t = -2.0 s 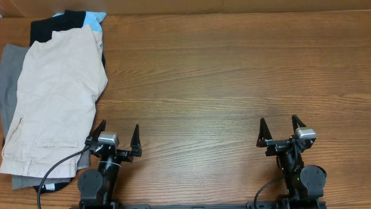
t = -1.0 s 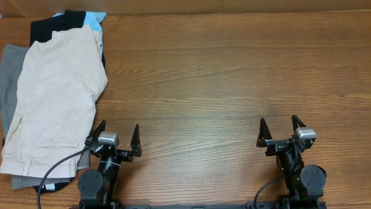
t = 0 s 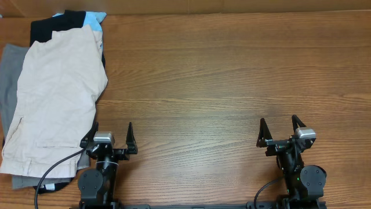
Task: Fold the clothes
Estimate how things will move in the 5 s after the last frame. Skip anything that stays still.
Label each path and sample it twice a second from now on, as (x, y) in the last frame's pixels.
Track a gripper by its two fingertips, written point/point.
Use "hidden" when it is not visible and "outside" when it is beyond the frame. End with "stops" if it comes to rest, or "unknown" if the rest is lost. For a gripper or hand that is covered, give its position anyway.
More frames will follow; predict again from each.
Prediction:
robot's left gripper: (98, 123)/(130, 123) (96, 120)/(128, 121) (86, 119)/(121, 119) (91, 117)/(124, 117) (94, 94)/(128, 96) (101, 80)/(132, 82) (41, 91)/(73, 81) (10, 119)/(34, 102) (1, 121)/(27, 110) (16, 123)/(26, 118) (28, 111)/(28, 111)
robot's right gripper: (263, 119)/(292, 116) (264, 118)/(294, 115) (265, 117)/(295, 113) (266, 117)/(297, 112) (270, 105)/(304, 101) (253, 85)/(281, 84) (242, 88)/(266, 87) (242, 88)/(266, 87) (241, 92)/(266, 92) stops

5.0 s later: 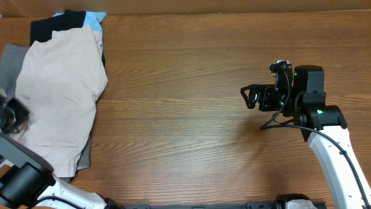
beige shorts: (56, 103) (66, 99) (137, 91) (178, 91) (189, 95) (191, 96) (192, 97) (200, 100) (216, 103) stops
robot's left gripper: (28, 111)/(28, 111) (111, 61)/(111, 61) (223, 78)/(223, 79) (259, 97)/(259, 98) (233, 61)/(257, 74) (159, 32)/(186, 39) (154, 36)/(182, 43) (156, 46)/(182, 52) (156, 51)/(182, 56) (157, 49)/(182, 54) (151, 45)/(177, 50)
robot's right gripper: (242, 90)/(265, 90) (260, 84)/(278, 88) (307, 81)/(326, 94) (324, 82)/(344, 98) (315, 87)/(335, 101) (260, 114)/(276, 120) (245, 131)/(258, 136) (268, 140)/(268, 140) (289, 121)/(301, 132) (274, 82)/(293, 91) (253, 51)/(272, 55)

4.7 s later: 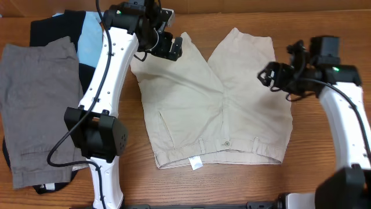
robot's left gripper: (155, 48)/(180, 54) (152, 45)/(177, 50) (152, 43)/(178, 49) (153, 43)/(178, 49) (153, 43)/(178, 49) (153, 43)/(178, 49) (153, 43)/(178, 49) (153, 43)/(178, 48) (153, 42)/(178, 48) (150, 39)/(176, 45) (141, 28)/(170, 35)
robot's right gripper: (257, 74)/(278, 80) (246, 45)/(263, 47) (233, 52)/(244, 53) (220, 60)/(229, 60) (208, 52)/(224, 51) (245, 35)/(261, 34) (246, 45)/(255, 45) (263, 25)/(263, 25) (274, 13)/(289, 12) (261, 35)/(286, 40) (264, 45)/(294, 53)

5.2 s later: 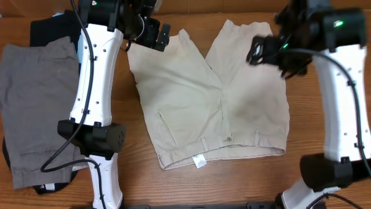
beige shorts: (214, 97) (214, 97) (214, 97) (229, 103) (248, 110) (261, 115) stops
robot's left gripper: (140, 34)/(168, 42) (137, 30)/(166, 39) (145, 33)/(172, 42) (162, 38)/(187, 48) (165, 32)/(190, 42) (205, 34)/(224, 49) (256, 47)/(269, 65) (260, 62)/(273, 78) (232, 56)/(248, 69) (215, 45)/(229, 53) (263, 62)/(270, 71)
robot's right gripper: (249, 59)/(281, 66) (236, 112)/(263, 121) (240, 123)/(260, 136) (258, 118)/(272, 136) (300, 116)/(310, 137) (319, 95)/(337, 119) (314, 84)/(334, 105) stops

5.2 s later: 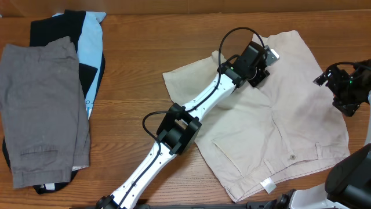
beige shorts: (261, 115) (256, 111) (242, 102) (205, 104) (186, 107) stops
robot's left gripper: (259, 64)/(266, 72) (252, 56)/(257, 67) (207, 50)/(221, 59) (150, 71)/(171, 74) (123, 82)/(147, 81) (115, 55)/(142, 53) (121, 26)/(156, 27) (123, 71)/(156, 70) (117, 107)/(146, 100) (101, 127)/(128, 108) (111, 156)/(129, 133)
robot's right gripper: (315, 81)/(334, 103) (313, 81)/(332, 103) (302, 77)/(322, 96) (279, 69)/(299, 86) (268, 63)/(287, 79) (276, 60)/(297, 79) (281, 92)/(307, 111) (258, 117)/(282, 135) (253, 125)/(276, 143) (253, 129)/(274, 149) (252, 129)/(273, 149)

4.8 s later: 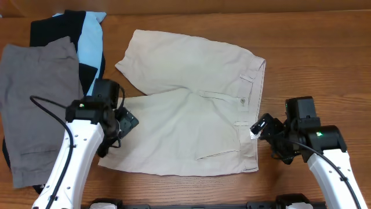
beige shorts: (186, 107) (186, 107) (186, 107) (186, 107) (186, 107) (187, 107) (187, 107) (187, 107) (188, 107) (195, 106) (201, 109)
robot's left gripper: (108, 148)/(130, 127) (115, 168)/(131, 142) (111, 170)/(126, 144) (105, 179)/(114, 153) (100, 167)/(111, 147) (109, 158)/(109, 158) (109, 158)/(109, 157) (110, 158)/(110, 157) (111, 157)/(111, 157) (107, 137)/(107, 137) (102, 119)/(102, 119)
robot's right gripper: (252, 129)/(273, 149) (250, 124)/(271, 144) (248, 136)/(268, 157) (233, 145)/(255, 164) (232, 146)/(254, 165) (234, 151)/(255, 170) (239, 161)/(253, 177) (245, 166)/(250, 172) (248, 170)/(249, 171) (259, 167)/(260, 168) (274, 166)/(275, 167)

